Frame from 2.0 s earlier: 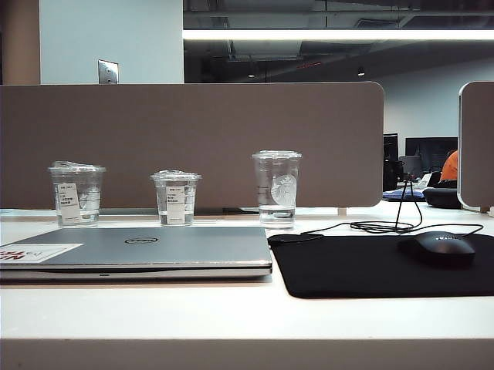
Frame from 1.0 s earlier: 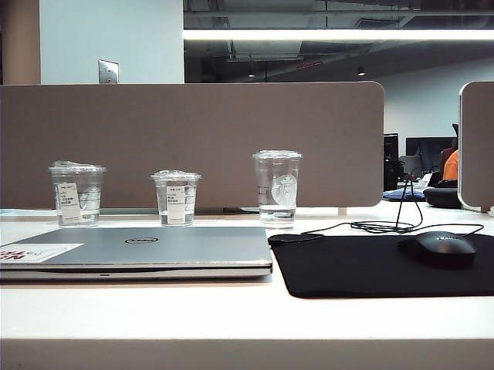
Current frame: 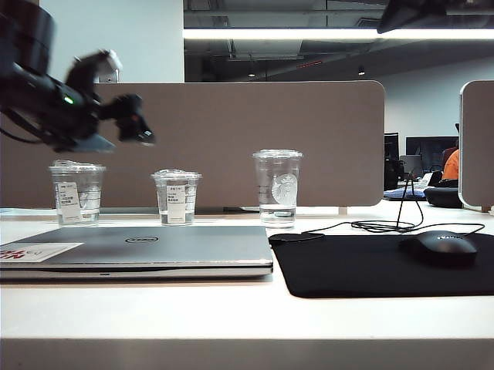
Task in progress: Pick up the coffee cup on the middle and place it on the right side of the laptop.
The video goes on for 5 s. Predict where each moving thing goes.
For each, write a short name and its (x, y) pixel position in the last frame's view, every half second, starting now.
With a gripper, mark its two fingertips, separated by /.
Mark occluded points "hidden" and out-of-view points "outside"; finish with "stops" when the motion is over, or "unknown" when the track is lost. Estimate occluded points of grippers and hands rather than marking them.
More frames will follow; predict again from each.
small clear plastic cup with lid and label: (176, 198) (176, 198) (176, 198) (176, 198) (179, 196) (190, 178) (202, 122) (273, 77) (310, 107) (330, 162) (345, 206)
robot's left gripper: (107, 133)/(149, 127) (146, 171)/(188, 168) (156, 186)/(197, 183) (156, 191)/(196, 189) (169, 186)/(194, 184) (180, 165)/(204, 161) (188, 112)/(213, 106) (259, 62)/(288, 51) (305, 73)/(337, 56) (324, 159)/(357, 150) (336, 183)/(374, 174)
robot's right gripper: (381, 31)/(381, 31) (377, 16)/(377, 16) (377, 14)/(377, 14) (377, 21)/(377, 21) (377, 23)/(377, 23) (377, 26)/(377, 26) (392, 8)/(392, 8) (413, 39)/(413, 39) (430, 27)/(430, 27) (450, 9)/(450, 9) (450, 10)/(450, 10)

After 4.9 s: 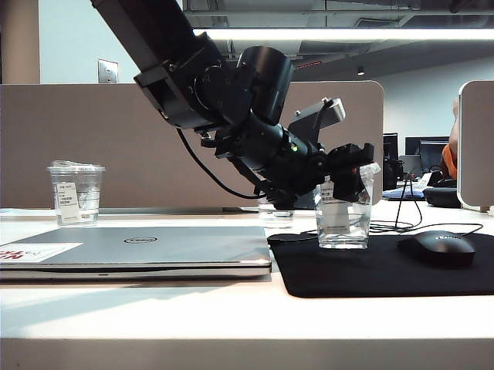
small clear plastic cup with lid and label: (345, 203) (348, 210) (353, 210) stops
robot's left gripper: (337, 182)/(372, 174) (327, 202)/(383, 190) (319, 177)/(379, 163) (259, 144)/(321, 132) outside outside outside outside outside outside outside
robot's right gripper: (450, 10)/(450, 10) (450, 10)/(450, 10) outside outside outside outside outside outside outside outside outside

